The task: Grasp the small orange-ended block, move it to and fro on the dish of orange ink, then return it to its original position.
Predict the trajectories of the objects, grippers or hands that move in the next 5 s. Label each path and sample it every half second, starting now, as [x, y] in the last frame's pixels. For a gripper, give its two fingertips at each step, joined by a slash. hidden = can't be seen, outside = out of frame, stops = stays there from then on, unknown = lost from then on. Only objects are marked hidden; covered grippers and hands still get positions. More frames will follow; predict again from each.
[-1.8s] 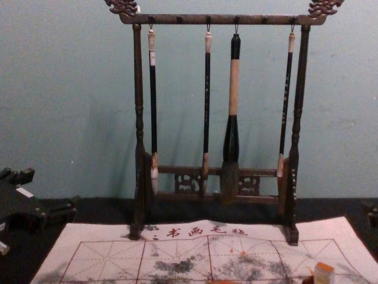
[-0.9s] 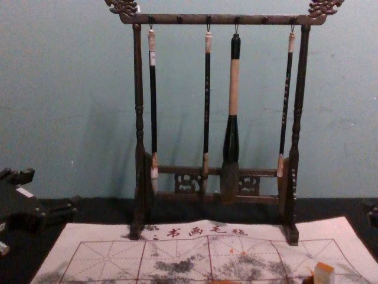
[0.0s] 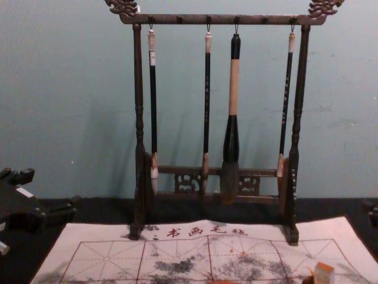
robot's right gripper: [368, 204]/outside [364, 197]/outside [344, 189]/outside [320, 241]/[355, 205] [312, 278]/[344, 240] outside/[341, 251] outside/[342, 253] outside/[337, 256] [320, 275]/[331, 264] [326, 272]/[330, 268] [327, 271]/[330, 268]

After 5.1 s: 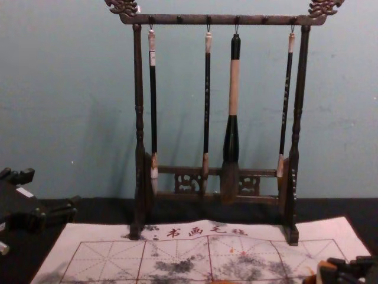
small orange-ended block: [324, 282] [328, 273] [317, 240] [275, 240] [239, 273] [209, 283] [207, 282] [225, 274] [237, 280] [228, 283] [222, 279]
robot's right gripper: [327, 270]/[331, 267] [331, 254]/[334, 251] [324, 207]/[328, 205] [277, 221]/[280, 217] [238, 256]/[241, 250] [208, 272]/[211, 266] [205, 269]/[208, 264] [223, 254]/[226, 250] [237, 264]/[239, 260] [228, 279]/[230, 273] [214, 268]/[217, 263]

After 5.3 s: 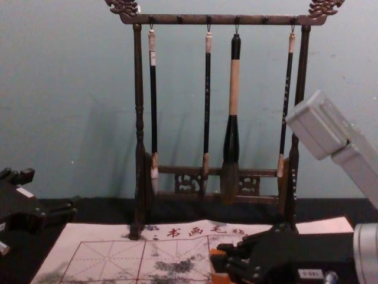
small orange-ended block: [220, 276] [237, 275] [242, 281] [222, 283] [209, 282] [223, 275] [238, 277] [238, 282] [223, 283] [220, 281] [234, 270]
robot's right gripper: [218, 258]/[221, 254] [234, 257]/[237, 252] [242, 270]/[245, 265] [218, 280]/[221, 274] [205, 270]/[208, 265] [220, 252]/[223, 248] [238, 261]/[241, 257] [239, 273]/[242, 268] [221, 279]/[224, 274] [218, 265]/[221, 261] [226, 255]/[229, 251]

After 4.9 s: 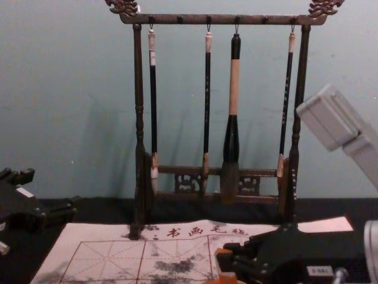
small orange-ended block: [227, 276] [265, 247] [332, 231] [334, 249] [333, 264] [326, 263] [321, 262] [318, 272] [318, 280] stops
robot's right gripper: [224, 258]/[227, 253] [265, 225]/[269, 222] [333, 208]/[336, 205] [343, 221]/[346, 218] [333, 245]/[336, 242] [321, 247]/[325, 244] [319, 239]/[322, 236] [316, 250]/[319, 247] [316, 264]/[319, 260] [318, 268]/[321, 265] [318, 267]/[322, 264]

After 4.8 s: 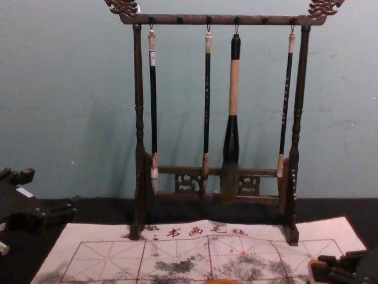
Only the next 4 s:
small orange-ended block: [320, 283] [314, 281] [311, 280] stops
robot's right gripper: [319, 268]/[322, 264] [314, 270]/[322, 262] [305, 278]/[326, 254] [302, 275]/[332, 243] [331, 207]/[373, 184] [366, 253]/outside [369, 257]/outside stops

